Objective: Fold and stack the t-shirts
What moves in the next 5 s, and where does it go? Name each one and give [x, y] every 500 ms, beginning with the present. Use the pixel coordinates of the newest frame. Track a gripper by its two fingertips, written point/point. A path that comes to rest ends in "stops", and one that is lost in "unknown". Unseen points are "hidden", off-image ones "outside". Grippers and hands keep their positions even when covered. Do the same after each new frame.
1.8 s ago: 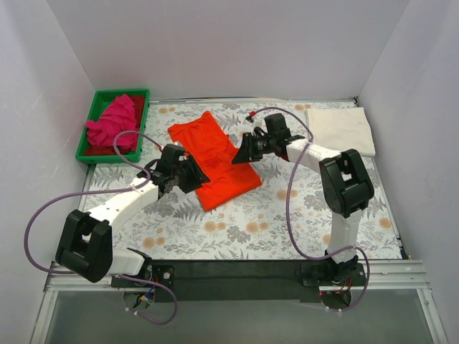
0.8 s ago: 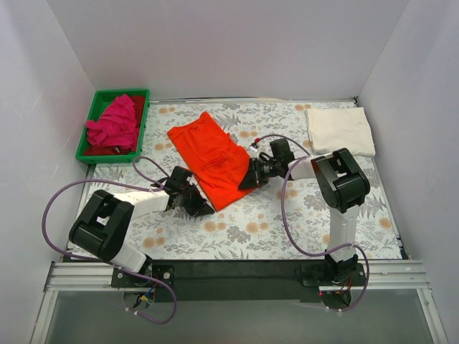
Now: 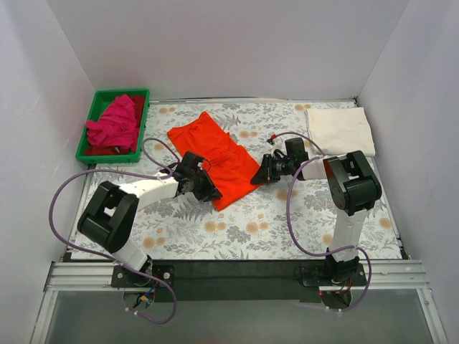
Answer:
orange t-shirt: [216, 161] [221, 163] [231, 170] [236, 174] [236, 174] [236, 174] [236, 174] [236, 174] [237, 175] [241, 193] [240, 188]
robot's left gripper: [219, 198]/[222, 195] [217, 203]/[219, 201] [201, 221]/[207, 217] [197, 226]/[215, 216] [204, 226]/[218, 219] [211, 225]/[220, 221] [217, 224]/[219, 223] [217, 224]/[220, 223] [217, 223]/[219, 222] [213, 234]/[216, 233] [219, 223]/[221, 222]
robot's right gripper: [251, 180]/[253, 181] [258, 177]/[261, 177] [267, 206]/[271, 206] [274, 203]/[284, 203] [274, 210]/[281, 210] [273, 212]/[281, 212] [272, 210]/[281, 210] [270, 210]/[277, 209] [272, 210]/[273, 210] [274, 230]/[275, 229] [270, 214]/[271, 213]

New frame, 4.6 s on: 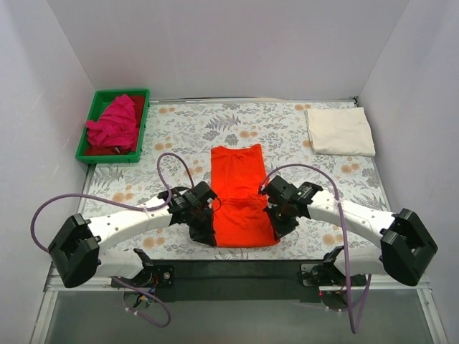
orange t-shirt: [242, 198] [239, 186] [239, 181] [240, 179] [240, 178] [240, 178] [240, 178] [238, 176] [235, 174] stops
robot's left gripper: [214, 245]/[217, 244] [213, 207]/[216, 206] [207, 176]/[209, 175] [208, 168]/[210, 167] [209, 166]/[211, 165] [196, 163]/[213, 154] [214, 167]/[220, 164] [212, 155]/[218, 153] [201, 143]/[215, 136] [207, 157]/[209, 156] [204, 152]/[210, 148]
robot's right gripper: [276, 238]/[277, 237] [269, 200]/[270, 199] [269, 169]/[270, 169] [266, 163]/[267, 163] [265, 161]/[267, 161] [262, 153]/[269, 152] [250, 162]/[255, 161] [251, 149]/[255, 148] [249, 139]/[253, 139] [245, 149]/[248, 149] [251, 147]/[254, 148]

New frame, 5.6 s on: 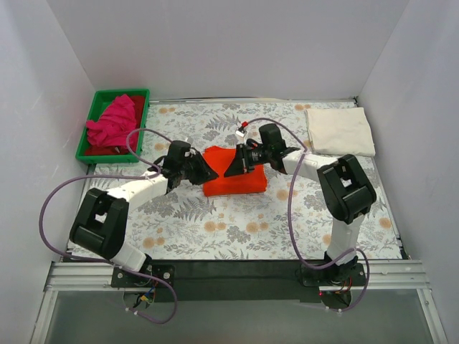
orange t-shirt: [234, 171] [234, 171] [234, 171] [234, 171] [234, 171] [234, 171] [234, 171] [234, 170] [234, 169] [235, 167] [250, 159]
robot's left gripper: [215, 177]/[218, 174] [214, 190]/[216, 188] [210, 190]/[213, 188] [204, 187]/[211, 182] [236, 174]/[257, 180] [256, 191]/[265, 200] [259, 192]/[262, 194] [259, 192]/[260, 193] [260, 183]/[263, 184] [265, 186]/[268, 188] [242, 166]/[263, 171]
robot's right gripper: [224, 174]/[224, 174] [228, 188]/[228, 188] [248, 186]/[248, 186] [257, 183]/[258, 183] [284, 173]/[300, 177] [295, 186]/[317, 193] [294, 190]/[314, 198] [282, 183]/[298, 193] [255, 172]/[267, 181] [247, 175]/[252, 178] [264, 166]/[266, 166]

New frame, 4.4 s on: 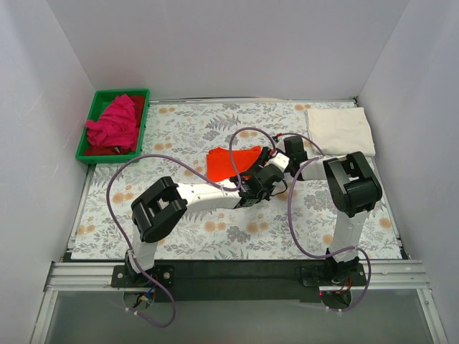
orange t-shirt: [235, 168] [243, 163] [276, 145] [300, 129] [315, 122] [329, 115] [334, 126] stops
robot's left gripper: [265, 186]/[267, 187] [250, 173]/[272, 180] [167, 160]/[187, 149] [165, 167]/[185, 155] [167, 170]/[187, 158] [169, 170]/[188, 158] [172, 174]/[191, 162] [173, 175]/[192, 163] stops
robot's right gripper: [246, 173]/[252, 178] [260, 171]/[262, 171] [293, 139]/[295, 138] [316, 118]/[319, 117] [330, 111]/[332, 110] [342, 108]/[345, 107] [348, 125]/[351, 125] [357, 127]/[371, 126] [326, 124]/[332, 125] [309, 139]/[314, 141] [349, 129]/[355, 131]

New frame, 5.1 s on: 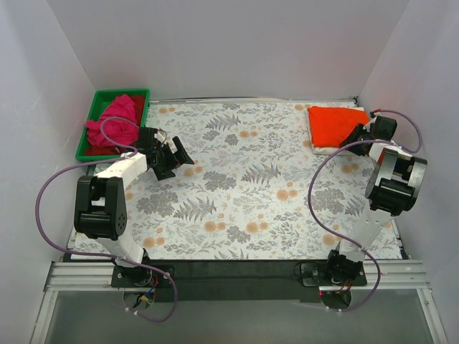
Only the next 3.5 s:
robot's left gripper: [175, 175]/[194, 163] [175, 175]/[194, 163] [174, 175]/[193, 163] [175, 178]/[194, 167] [175, 177]/[194, 166] [174, 173]/[193, 162] [146, 146]/[169, 134] [101, 172]/[125, 152]
robot's right gripper: [342, 144]/[347, 147] [350, 134]/[354, 136] [361, 116]/[363, 117] [362, 130]/[363, 130] [340, 123]/[342, 123] [321, 140]/[324, 140] [334, 109]/[358, 114] [324, 148]/[356, 151]

